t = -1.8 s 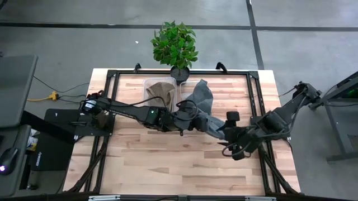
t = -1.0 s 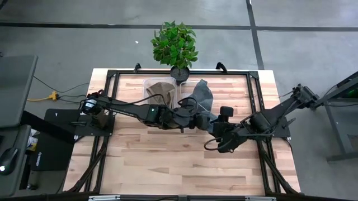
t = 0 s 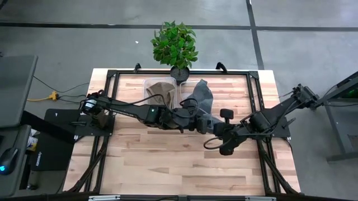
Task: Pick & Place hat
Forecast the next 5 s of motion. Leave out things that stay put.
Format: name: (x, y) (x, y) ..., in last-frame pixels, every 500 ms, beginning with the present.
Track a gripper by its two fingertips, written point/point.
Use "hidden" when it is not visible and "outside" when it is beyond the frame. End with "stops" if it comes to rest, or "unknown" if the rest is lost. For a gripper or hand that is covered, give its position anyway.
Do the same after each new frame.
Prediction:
blue-grey hat: (211, 124) (210, 125) (210, 127) (212, 125) (213, 111) (206, 102) (200, 102) (198, 102) stops
robot's left gripper: (211, 120)/(211, 120) (210, 125)/(212, 127) (210, 114)/(217, 122) (192, 105)/(201, 114) (181, 106)/(190, 115) (168, 105)/(176, 113) (151, 110)/(154, 114) (141, 110)/(143, 114) (138, 110)/(138, 114) stops
robot's right gripper: (212, 133)/(212, 132) (214, 132)/(214, 132) (216, 133)/(216, 133) (218, 132)/(218, 132) (219, 111)/(219, 111) (210, 97)/(210, 97) (200, 92)/(200, 92) (193, 92)/(193, 92) (190, 95)/(190, 95) (189, 97)/(189, 96) (189, 98)/(189, 98)

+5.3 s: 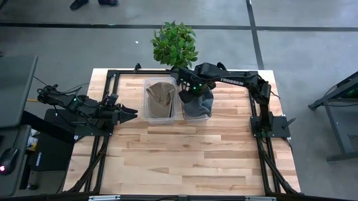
robot's left gripper: (138, 112)/(138, 116) (138, 112)/(138, 116) (137, 112)/(138, 116) (137, 113)/(138, 116) (137, 113)/(138, 116) (137, 113)/(138, 116) (137, 113)/(138, 116) (135, 112)/(136, 115) (137, 118)/(135, 120) (139, 122)/(132, 127) (141, 124)/(135, 128)
robot's right gripper: (195, 97)/(195, 97) (193, 98)/(197, 96) (197, 92)/(203, 88) (196, 91)/(197, 91) (199, 99)/(199, 99) (204, 100)/(204, 100) (204, 97)/(204, 97) (212, 89)/(212, 89) (221, 95)/(221, 95) (220, 100)/(220, 100) (217, 110)/(217, 110)

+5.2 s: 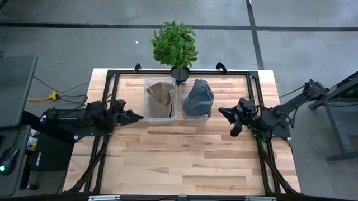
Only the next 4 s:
robot's left gripper: (143, 120)/(138, 123) (143, 116)/(140, 118) (143, 115)/(141, 117) stops

